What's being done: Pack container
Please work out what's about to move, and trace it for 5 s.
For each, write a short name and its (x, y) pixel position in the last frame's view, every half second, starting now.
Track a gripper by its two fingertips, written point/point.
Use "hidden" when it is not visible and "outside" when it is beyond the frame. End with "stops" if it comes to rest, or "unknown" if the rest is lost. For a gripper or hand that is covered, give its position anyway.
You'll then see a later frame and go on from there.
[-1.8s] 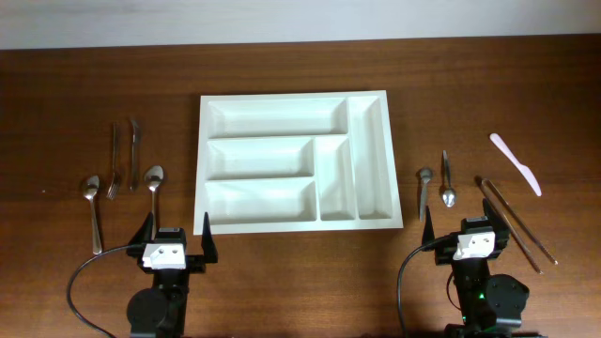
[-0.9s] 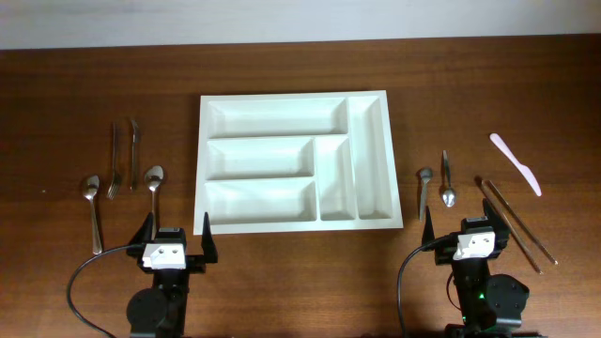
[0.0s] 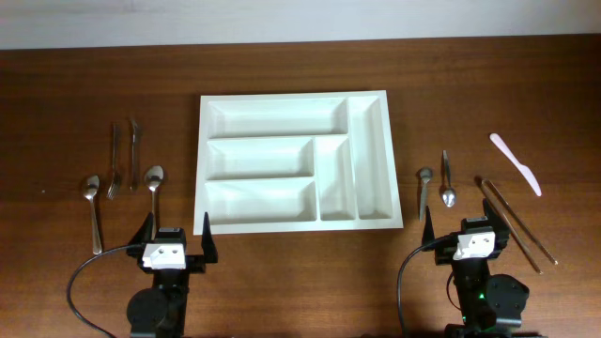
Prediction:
robot's right gripper: (429, 207)/(482, 201) (429, 207)/(482, 201) (429, 207)/(482, 201) (429, 207)/(482, 201) (417, 211)/(467, 199) (422, 205)/(472, 197) (465, 165)/(518, 172) (465, 112)/(518, 126) (455, 144)/(476, 144) (441, 166)/(456, 166) (460, 170)/(476, 171)

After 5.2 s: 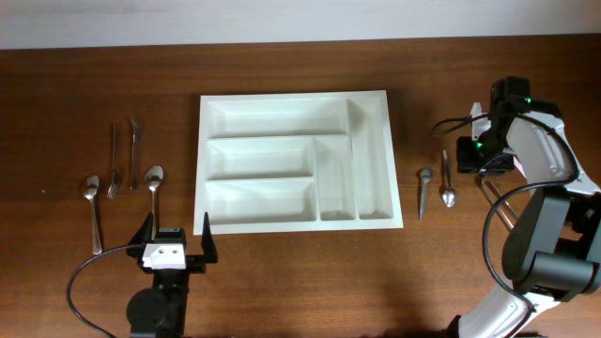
small metal teaspoon: (448, 180) (448, 180) (448, 180) (459, 161) (456, 144) (398, 131) (368, 150) (337, 168) (330, 192) stops
robot's right gripper: (459, 169)/(475, 170) (444, 182)/(459, 182) (442, 182)/(456, 182) (448, 187)/(448, 187) (463, 141)/(463, 141) (387, 135)/(387, 135) (341, 150)/(342, 150) (335, 168)/(335, 168) (348, 168)/(371, 168) (404, 163)/(445, 165) (421, 190)/(440, 193)

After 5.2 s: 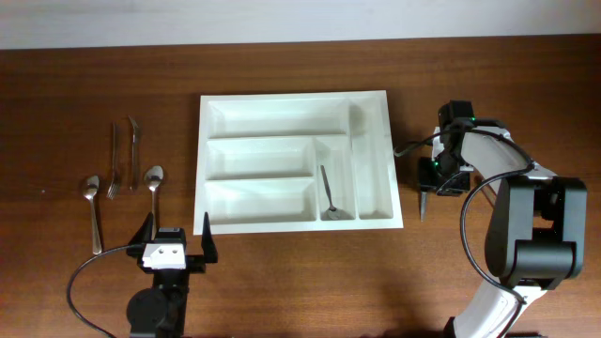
small metal teaspoon: (424, 192) (426, 192) (427, 190) (427, 188) (427, 187) (425, 186) (427, 177) (424, 170) (413, 174) (413, 174) (413, 162)
robot's right gripper: (421, 190)/(437, 192) (428, 188)/(430, 189) (433, 172)/(433, 172) (431, 144)/(445, 146) (418, 184)/(437, 188) (420, 187)/(431, 189) (425, 186)/(425, 186) (427, 154)/(427, 154) (409, 143)/(436, 147) (403, 157)/(425, 163) (423, 160)/(423, 160)

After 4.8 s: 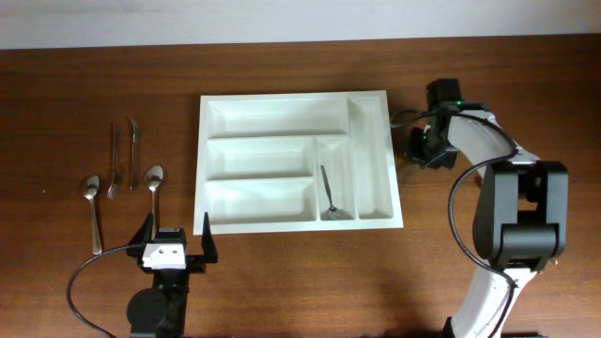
small metal teaspoon: (413, 164) (414, 158) (414, 154) (414, 153) (418, 152) (418, 154) (427, 141) (420, 127) (370, 150) (352, 167) (338, 177)
robot's right gripper: (418, 160)/(421, 161) (416, 157)/(430, 162) (413, 129)/(439, 138) (423, 123)/(447, 132) (425, 137)/(432, 139) (428, 141)/(428, 141) (437, 130)/(437, 130) (441, 99)/(441, 99) (370, 123)/(370, 123) (349, 141)/(349, 141) (333, 150)/(334, 150)

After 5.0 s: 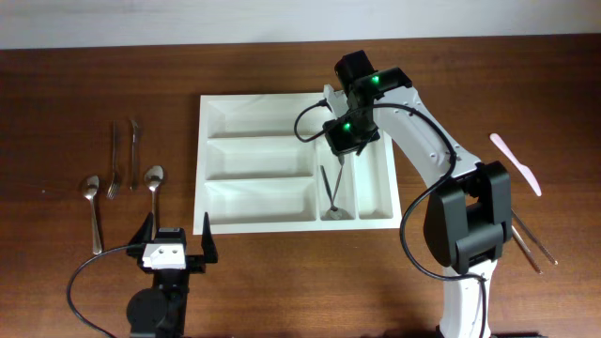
long metal tongs: (516, 224) (516, 224) (516, 224) (516, 224) (496, 230) (492, 230) (492, 215) (451, 175) (402, 153) (383, 158) (377, 162)
robot's right gripper: (333, 150)/(334, 150) (342, 152)/(360, 148) (464, 141)/(488, 141) (485, 182)/(507, 182) (478, 200)/(501, 198) (483, 197)/(493, 196) (486, 193)/(488, 193) (453, 134)/(456, 134) (389, 112)/(392, 112) (376, 111)/(379, 111) (367, 122)/(375, 122)

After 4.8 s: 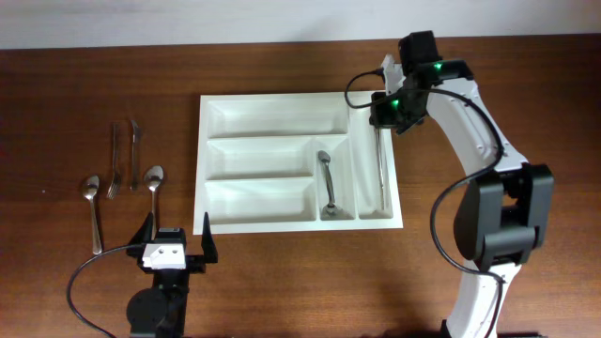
long metal tongs: (379, 162) (373, 161) (367, 160) stops
pink plastic knife: hidden hidden hidden hidden hidden (516, 164) (515, 165) (504, 166) (496, 158) (518, 149) (532, 146)
robot's right gripper: (372, 121)/(376, 120) (362, 121)/(378, 121) (401, 101)/(422, 102) (495, 130)/(523, 133) (511, 160)/(544, 155) (512, 173)/(544, 162) (506, 169)/(528, 161) (501, 169)/(508, 167) (485, 151)/(485, 151) (484, 105)/(488, 105) (508, 120)/(552, 116)

